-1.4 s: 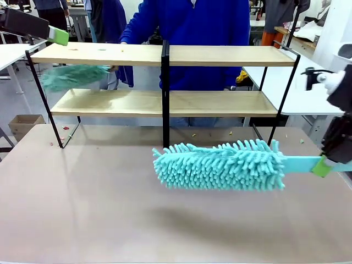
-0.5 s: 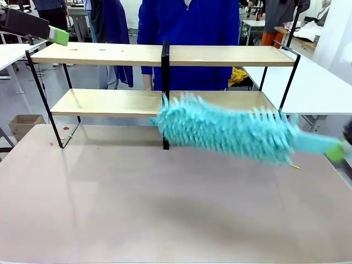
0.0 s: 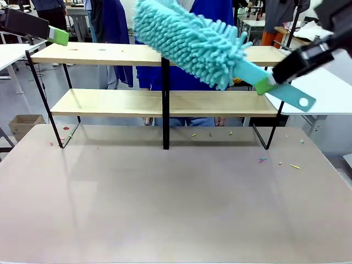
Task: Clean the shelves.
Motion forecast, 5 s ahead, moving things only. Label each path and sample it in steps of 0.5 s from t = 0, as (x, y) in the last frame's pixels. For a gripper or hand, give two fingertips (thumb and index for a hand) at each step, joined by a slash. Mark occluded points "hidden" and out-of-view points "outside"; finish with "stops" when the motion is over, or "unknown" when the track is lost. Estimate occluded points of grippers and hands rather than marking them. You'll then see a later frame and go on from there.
turquoise chenille duster with flat handle: (212, 52) (191, 37) (169, 23) (150, 18) (133, 29) (116, 41) (96, 44) (79, 56) (94, 45) (116, 27) (185, 5)
teal fluffy duster: hidden hidden hidden (172, 115) (204, 117) (235, 119) (248, 117) (240, 110) (205, 111) (166, 114) hidden
small pink stick: (74, 50) (74, 50) (74, 50) (74, 50) (74, 50) (74, 50) hidden hidden hidden (3, 212) (3, 212)
small green stick: (102, 50) (102, 50) (102, 50) (102, 50) hidden hidden hidden hidden hidden (74, 172) (74, 172)
small yellow stick: (122, 51) (122, 51) (122, 51) (122, 51) hidden hidden hidden hidden hidden (46, 173) (46, 173)
small yellow scrap: (194, 135) (194, 135) (194, 135) (194, 135) hidden hidden hidden (262, 132) stops
small yellow scrap: (230, 133) (230, 133) (230, 133) (230, 133) hidden hidden hidden (263, 133) stops
hand on the left: (150, 118)/(147, 124) (153, 112)/(150, 118) (156, 106)/(153, 112) (170, 101)/(167, 107) (199, 97)/(195, 103) (228, 93)/(224, 98) (236, 89)/(232, 93) (226, 85)/(222, 90) (197, 92)/(194, 98) (165, 102)/(162, 108) (159, 120)/(155, 125)
hand on the right: (217, 123)/(220, 126) (215, 121)/(218, 124) (214, 119)/(217, 121) (213, 118)/(216, 120) outside outside outside outside outside (218, 120)/(217, 125) (225, 122)/(227, 126)
robot's right gripper: (259, 88)/(256, 88) (258, 92)/(255, 92) (205, 30)/(200, 30) (166, 34)/(160, 33) (150, 48)/(146, 47) (136, 51)/(131, 50) (116, 54)/(111, 53) (120, 57)/(116, 57) (155, 46)/(153, 46) (172, 32)/(171, 31) outside

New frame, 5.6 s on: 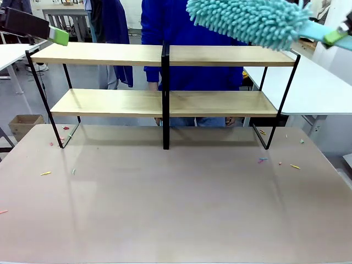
turquoise chenille duster with flat handle: (265, 23) (269, 15) (327, 10) (342, 7) (339, 9) (332, 13) (287, 98) (255, 147) (251, 157) (254, 176) (256, 189)
teal fluffy duster: hidden (177, 116) (179, 116) (181, 116) (182, 116) (192, 115) (198, 115) (196, 115) stops
hand on the left: (160, 119)/(158, 125) (176, 113)/(174, 120) (178, 114)/(177, 122) (180, 116)/(179, 122) (180, 113)/(179, 119) (186, 106)/(184, 112) (192, 103)/(189, 109) (190, 103)/(187, 109) stops
hand on the right: (227, 122)/(228, 125) (233, 119)/(232, 122) (236, 121)/(235, 125) (238, 120)/(238, 125) (236, 120)/(235, 124) (229, 119)/(228, 123) outside (232, 119)/(231, 123) stops
robot's left gripper: (69, 42)/(46, 36) (69, 42)/(45, 36) (69, 42)/(45, 36) (69, 42)/(45, 36) (69, 42)/(45, 36) (69, 42)/(45, 36) (76, 71)/(67, 82) (55, 120)/(52, 145) stops
robot's right gripper: (321, 42)/(322, 38) (332, 38)/(334, 34) outside outside outside outside outside (304, 152)/(306, 152) (302, 159)/(305, 162) (324, 151)/(330, 154) (345, 131)/outside

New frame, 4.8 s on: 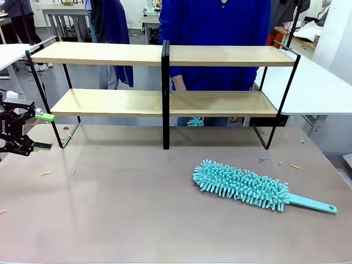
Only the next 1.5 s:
robot's right gripper: outside (315, 124)/(339, 102) (340, 127)/outside (338, 128)/outside

